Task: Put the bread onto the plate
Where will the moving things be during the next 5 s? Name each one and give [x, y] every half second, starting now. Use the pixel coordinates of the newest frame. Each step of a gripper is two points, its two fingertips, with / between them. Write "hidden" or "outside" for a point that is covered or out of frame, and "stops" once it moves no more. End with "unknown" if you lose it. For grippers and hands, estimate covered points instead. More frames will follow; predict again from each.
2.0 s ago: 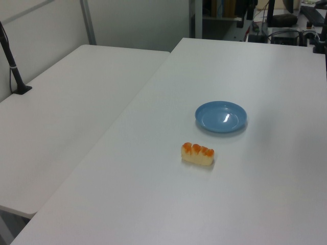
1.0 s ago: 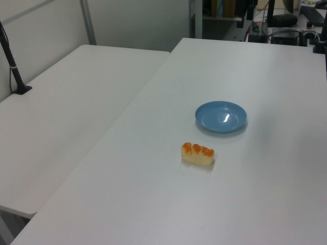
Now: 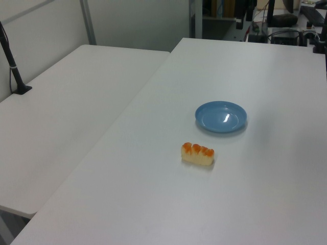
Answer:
bread with orange top: [198, 154] [198, 154] [198, 154] [198, 154] [198, 154] [198, 154] [198, 154] [198, 154] [197, 147] [194, 125] [207, 104]
gripper: [249, 22]/[240, 30] [248, 22]/[239, 30] [248, 22]/[239, 30] [250, 25]/[244, 33] [242, 60]/[240, 71] [229, 103]/[223, 116] [218, 130]/[209, 144] [209, 141]/[199, 156] [204, 152]/[197, 163] [196, 129]/[194, 132] [212, 103]/[210, 107]

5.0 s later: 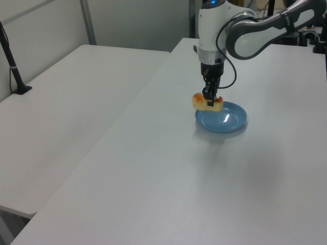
bread with orange top: [208, 103] [217, 107] [220, 111] stops
gripper: [213, 103]/[211, 106] [223, 106]/[221, 109] [225, 103]/[219, 116] [233, 74]/[225, 87] [256, 22]/[242, 31] [259, 14]/[249, 24] [262, 19]/[254, 28] [256, 30]/[249, 38] [252, 32]/[248, 41] stops

